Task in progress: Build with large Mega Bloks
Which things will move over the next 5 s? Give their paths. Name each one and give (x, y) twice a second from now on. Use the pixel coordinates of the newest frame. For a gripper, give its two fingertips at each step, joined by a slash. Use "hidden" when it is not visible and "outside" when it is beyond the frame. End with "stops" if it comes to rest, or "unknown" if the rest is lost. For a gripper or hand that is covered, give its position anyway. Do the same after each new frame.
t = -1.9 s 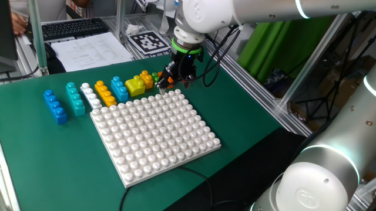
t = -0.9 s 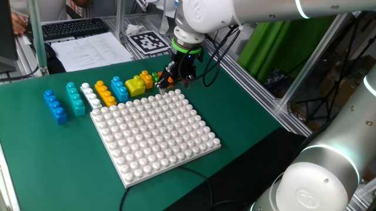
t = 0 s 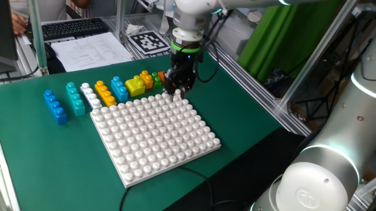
gripper: (169, 101)/(183, 98) (179, 110)/(182, 110) (179, 111)/(179, 111) (174, 99)/(174, 99) (177, 87)/(177, 87) (181, 75)/(181, 75) (184, 66)/(184, 66) (184, 60)/(184, 60) (192, 63)/(192, 63) (191, 65)/(191, 65) (192, 66)/(192, 66)

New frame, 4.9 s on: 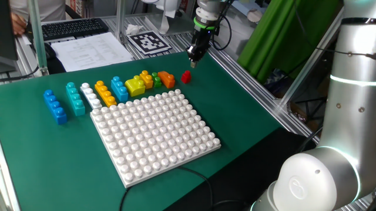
gripper: (193, 66)/(193, 66) (192, 66)/(192, 66) (192, 66)/(192, 66) (192, 66)/(192, 66) (192, 65)/(192, 65) (191, 63)/(191, 63) (189, 63)/(193, 62) (185, 64)/(192, 62) (184, 67)/(191, 65) (184, 71)/(190, 69) (183, 74)/(189, 72)

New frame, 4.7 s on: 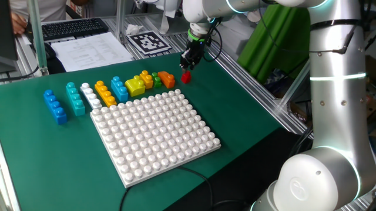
small red block: (186, 77) (187, 76) (187, 76) (187, 76) (187, 76) (187, 76) (190, 72) (192, 72) (189, 78) (188, 87) (186, 93)
gripper: (184, 72)/(190, 69) (183, 75)/(190, 72) (183, 74)/(189, 71) (183, 74)/(189, 72) (183, 76)/(189, 74) (183, 76)/(187, 74) (185, 69)/(189, 68) (189, 72)/(194, 71) (185, 77)/(191, 76) (184, 87)/(190, 87) (183, 92)/(189, 92)

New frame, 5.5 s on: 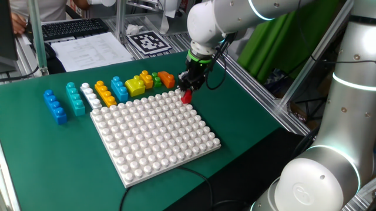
gripper: (182, 96)/(188, 95) (182, 98)/(187, 97) (181, 99)/(187, 98) (179, 99)/(190, 97) (175, 90)/(187, 88) (167, 75)/(179, 73) (167, 70)/(178, 68) (165, 73)/(176, 70) (164, 76)/(174, 73) (164, 79)/(174, 76) (164, 79)/(171, 77)

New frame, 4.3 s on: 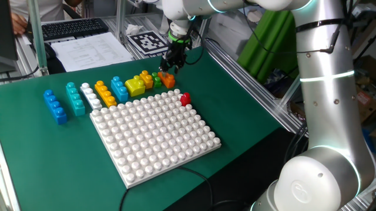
orange sloped block: (167, 80) (167, 77) (167, 75) (167, 73) (169, 77) (170, 81) (169, 86) (169, 90) (169, 93) stops
gripper: (164, 77)/(174, 74) (164, 79)/(174, 77) (164, 77)/(169, 76) (166, 71)/(171, 70) (171, 77)/(177, 76) (167, 80)/(173, 79) (164, 85)/(170, 85) (166, 90)/(172, 89) (165, 92)/(171, 91) (165, 92)/(171, 91) (167, 95)/(173, 93)

